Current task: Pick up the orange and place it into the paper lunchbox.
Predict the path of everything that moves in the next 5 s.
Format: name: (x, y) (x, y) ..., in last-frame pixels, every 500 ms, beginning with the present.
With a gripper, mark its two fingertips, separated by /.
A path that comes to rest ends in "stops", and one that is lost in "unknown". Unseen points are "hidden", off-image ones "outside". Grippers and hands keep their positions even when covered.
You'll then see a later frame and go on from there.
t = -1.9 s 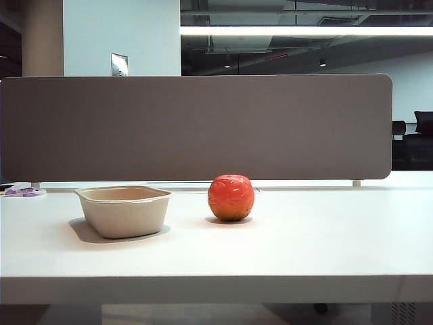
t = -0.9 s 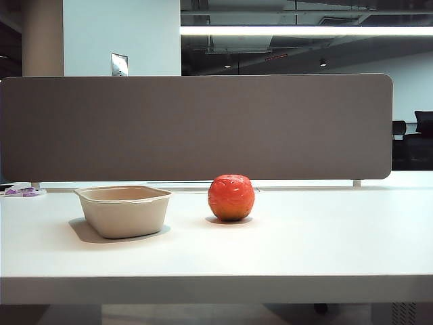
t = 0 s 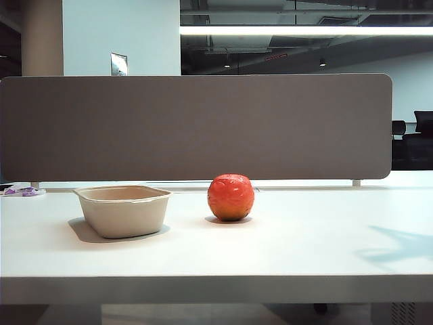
red-orange round fruit: (231, 198) (231, 198) (231, 198) (231, 198) (231, 198) (231, 198) (231, 194) (228, 154) (203, 121) (169, 124) (134, 141)
robot's right gripper: outside outside (229, 58)/(273, 74) (201, 133)/(239, 138) (202, 169)/(239, 170) (203, 193)/(242, 193) (210, 202)/(240, 202) (208, 158)/(237, 158) (187, 126)/(216, 129) (144, 102)/(176, 107) (110, 146)/(145, 147)

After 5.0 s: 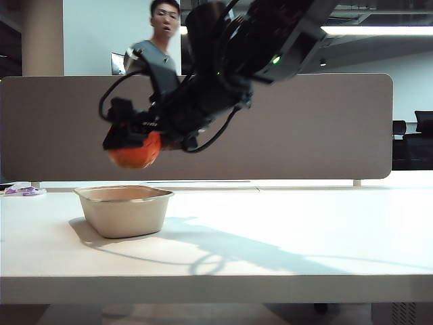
red-orange round fruit: (133, 142) (129, 182) (117, 200) stops
robot's left gripper: outside outside outside outside outside (22, 5)/(22, 5) (19, 27)/(19, 27) (14, 68)/(14, 68) outside outside outside
robot's right gripper: (109, 146)/(144, 148) (103, 183)/(139, 181) (90, 186)/(134, 183) (119, 109)/(134, 110) (271, 26)/(271, 26) (380, 13)/(380, 13) (430, 23)/(430, 23) (430, 24)/(430, 24) (431, 25)/(431, 25) (431, 26)/(432, 26) (432, 29)/(432, 29)

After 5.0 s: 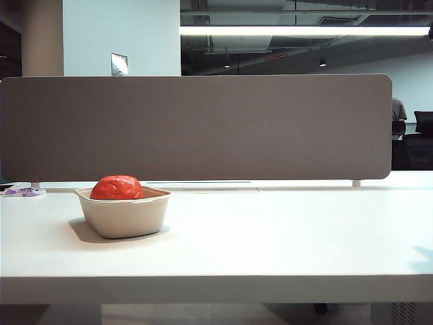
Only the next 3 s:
robot's right gripper: (432, 29)/(432, 29) (432, 29)/(432, 29) outside outside outside stops

